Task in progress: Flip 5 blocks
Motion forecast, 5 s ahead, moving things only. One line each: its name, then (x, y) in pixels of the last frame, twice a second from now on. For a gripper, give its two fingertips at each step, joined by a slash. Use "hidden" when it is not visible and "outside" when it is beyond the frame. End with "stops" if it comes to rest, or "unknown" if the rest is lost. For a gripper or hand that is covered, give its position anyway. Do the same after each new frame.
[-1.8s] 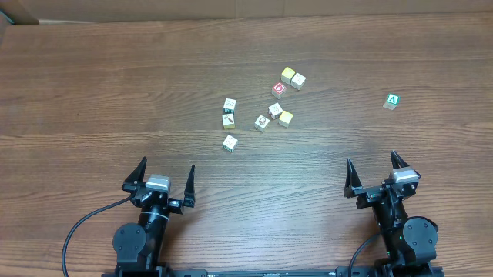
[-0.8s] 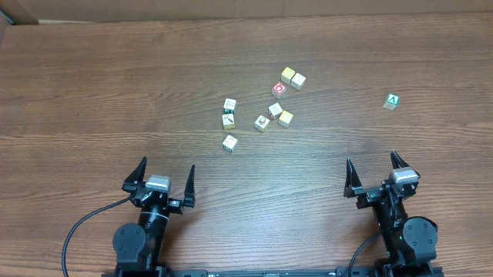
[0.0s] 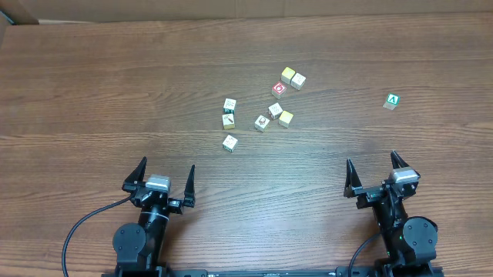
robot's left gripper: (143, 160)/(185, 166) (143, 160)/(185, 166) (143, 160)/(185, 166) (143, 160)/(185, 166) (143, 160)/(185, 166) (140, 146)/(183, 153) (162, 122)/(199, 126) (175, 139)/(209, 132) (189, 136)/(220, 134) (209, 141)/(235, 146) (220, 140)/(240, 144)
robot's right gripper: (349, 160)/(390, 154) (349, 160)/(390, 154) (349, 160)/(390, 154) (349, 160)/(390, 154) (347, 160)/(388, 151) (332, 157)/(367, 140) (305, 128)/(333, 134) (301, 137)/(329, 148) stops

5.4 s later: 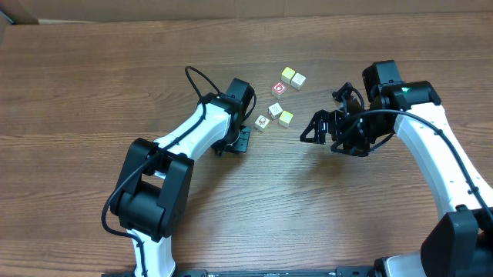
robot's left gripper: (228, 146)/(235, 147) (229, 142)/(233, 142) (258, 185)/(263, 186) (291, 223)/(296, 224) (284, 218)/(289, 219) (280, 215)/(291, 217) (273, 208)/(288, 211) (231, 167)/(262, 169) (211, 131)/(242, 131) (224, 121)/(247, 122) (219, 122)/(238, 122)
robot's right gripper: (302, 139)/(330, 149) (303, 140)/(331, 150) (307, 145)/(337, 154) stops

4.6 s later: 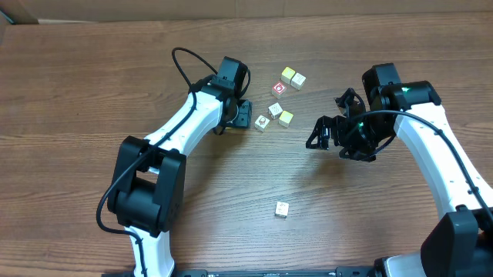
robot's left gripper: (226, 117)/(246, 118) (219, 123)/(237, 122) (223, 123)/(233, 121) (225, 124)/(230, 124) (228, 134)/(232, 134) (249, 205)/(253, 205) (264, 207)/(269, 208) (265, 208)/(269, 209) (261, 211)/(266, 211) (254, 213)/(268, 214) (258, 210)/(271, 211)

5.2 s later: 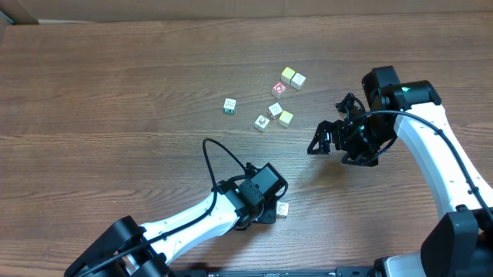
robot's left gripper: (258, 210)/(271, 211) (248, 205)/(271, 207) (233, 201)/(234, 201) (246, 202)/(246, 202) (253, 202)/(254, 203) (257, 204)/(258, 204) (255, 205)/(255, 205) (256, 214)/(256, 214) (259, 212)/(259, 212) (260, 211)/(260, 211) (250, 206)/(251, 206)

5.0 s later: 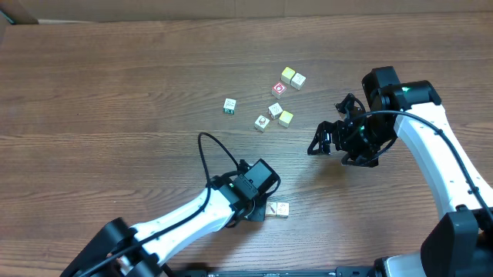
robot's left gripper: (250, 206)/(251, 206) (218, 142)/(249, 144) (224, 108)/(248, 111) (216, 106)/(234, 108) (219, 104)/(235, 105) (227, 107)/(235, 107) (224, 106)/(228, 106) (232, 144)/(236, 144) (245, 214)/(250, 214) (250, 212)/(254, 211) (251, 212)/(255, 211)

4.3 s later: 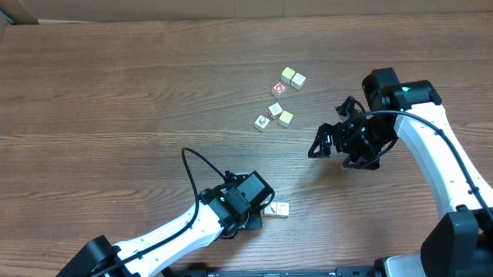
robot's left gripper: (246, 216)/(250, 215) (251, 212)/(255, 211) (250, 212)/(256, 211) (246, 212)/(260, 211) (247, 211)/(258, 210) (246, 209)/(247, 209) (236, 212)/(236, 212) (242, 214)/(242, 214) (244, 210)/(244, 210) (245, 207)/(245, 207) (247, 210)/(247, 210)

